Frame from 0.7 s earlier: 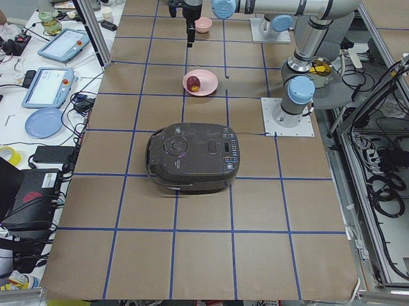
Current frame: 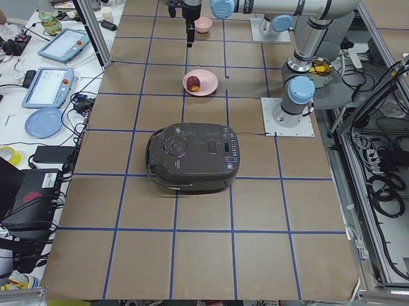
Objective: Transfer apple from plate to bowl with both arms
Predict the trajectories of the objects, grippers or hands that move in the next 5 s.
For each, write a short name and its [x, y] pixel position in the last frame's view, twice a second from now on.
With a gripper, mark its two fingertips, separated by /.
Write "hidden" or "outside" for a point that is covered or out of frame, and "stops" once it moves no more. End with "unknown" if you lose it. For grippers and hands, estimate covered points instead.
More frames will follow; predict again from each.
red apple: [193, 84] [193, 84] [193, 84] [193, 84] [193, 84] [193, 84] [193, 84] [193, 84] [193, 83] [194, 75] [194, 68]
left gripper: [189, 47]/[190, 42] [189, 48]/[190, 43] [189, 48]/[190, 43] [189, 49]/[190, 44] [189, 50]/[190, 44] [187, 63]/[188, 58] [185, 79]/[186, 74] [189, 85]/[190, 79] [193, 89]/[194, 82] [193, 81]/[194, 75] [194, 74]/[194, 68]
right gripper: outside outside outside outside outside outside outside outside [200, 24]/[200, 20] [199, 29]/[199, 26] [198, 35]/[198, 32]

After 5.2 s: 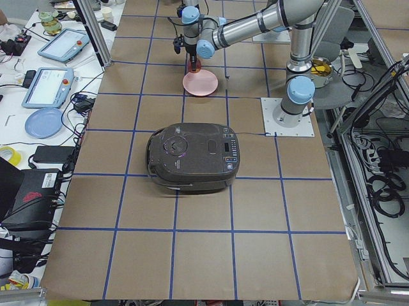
red apple: [194, 65] [195, 62] [194, 59] [195, 49] [197, 39] [198, 40] stops
left gripper: [194, 71]/[194, 64] [194, 68]/[195, 62] [194, 64]/[194, 58] [195, 54]/[196, 48] [197, 44]/[197, 39] [198, 45]/[198, 39] [196, 48]/[197, 43] [191, 52]/[192, 47] [186, 56]/[187, 50] [186, 54]/[187, 49] [189, 49]/[190, 44]

